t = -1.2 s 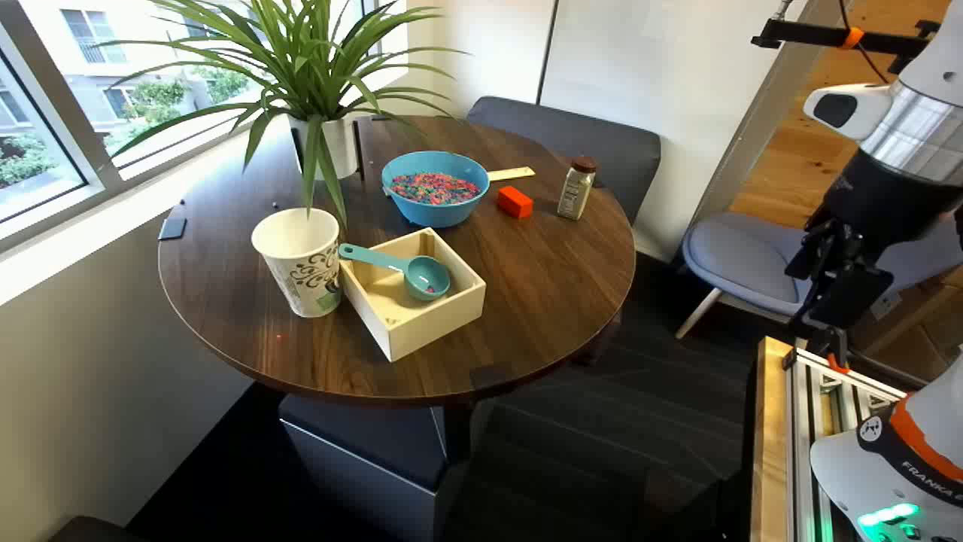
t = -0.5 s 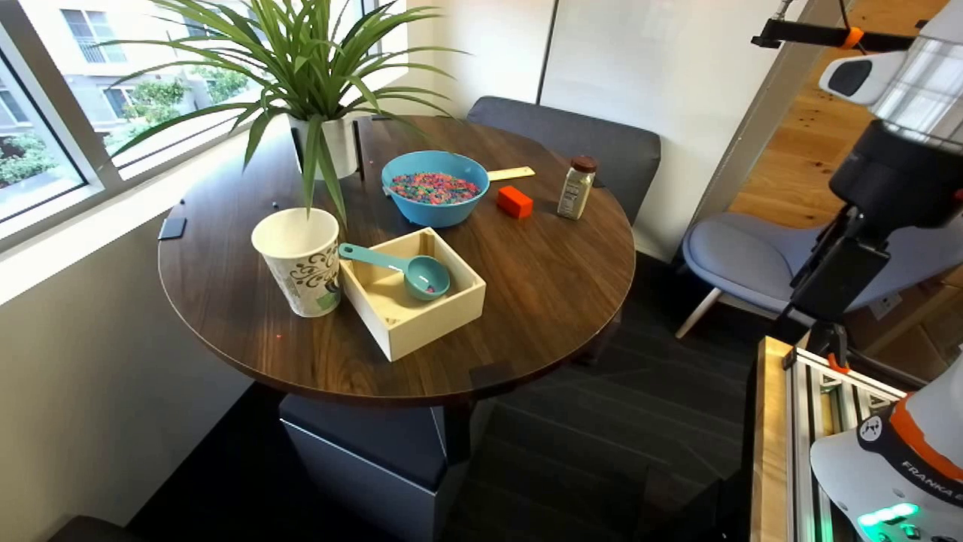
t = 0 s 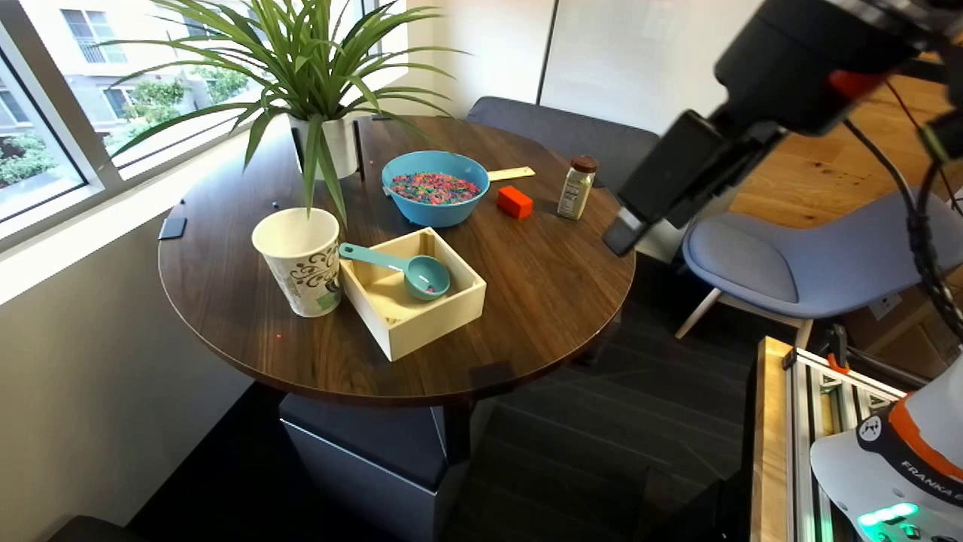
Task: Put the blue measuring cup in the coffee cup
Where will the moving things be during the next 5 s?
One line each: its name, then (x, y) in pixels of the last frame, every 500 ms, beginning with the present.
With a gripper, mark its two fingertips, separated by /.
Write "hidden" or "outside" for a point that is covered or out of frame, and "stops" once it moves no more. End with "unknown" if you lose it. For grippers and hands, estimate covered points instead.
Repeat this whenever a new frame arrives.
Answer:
gripper: (670, 222)/(617, 248) (620, 198)/(563, 220) (574, 227)/(515, 249) (538, 236)/(471, 251) (524, 237)/(465, 266) (476, 205)/(431, 247) (470, 218)/(429, 262) (424, 245)/(409, 295) (410, 242)/(396, 285) (407, 252)/(394, 288) (400, 267)/(395, 281)

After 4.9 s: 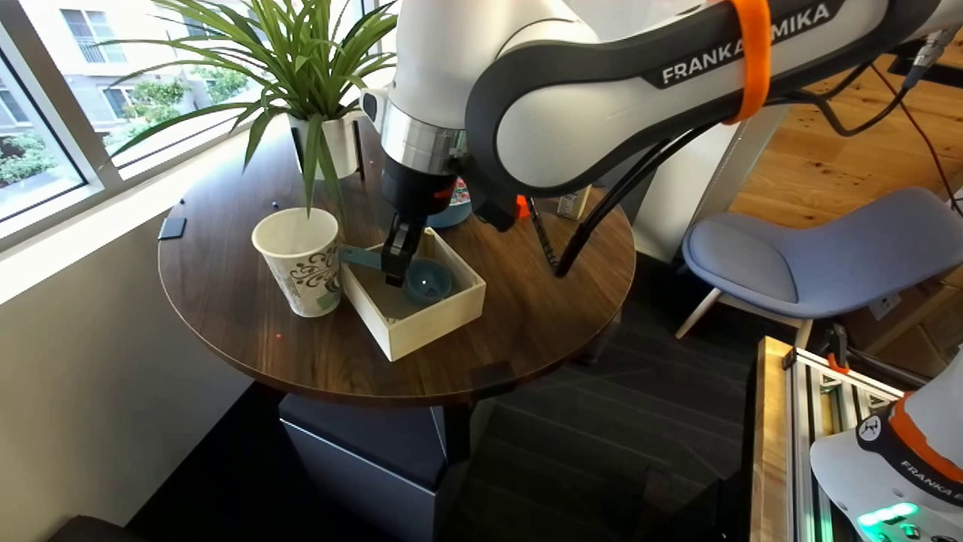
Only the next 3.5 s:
blue measuring cup: (402, 273) (398, 250) (365, 211) (299, 175) (265, 155) (272, 173) (284, 210) (295, 251)
gripper: (401, 265)/(395, 283) (392, 256)/(387, 268) (385, 201)/(378, 211) (281, 172)/(266, 179) (258, 157)/(243, 166) (266, 167)/(252, 176) (274, 180)/(248, 196) (288, 140)/(231, 164)

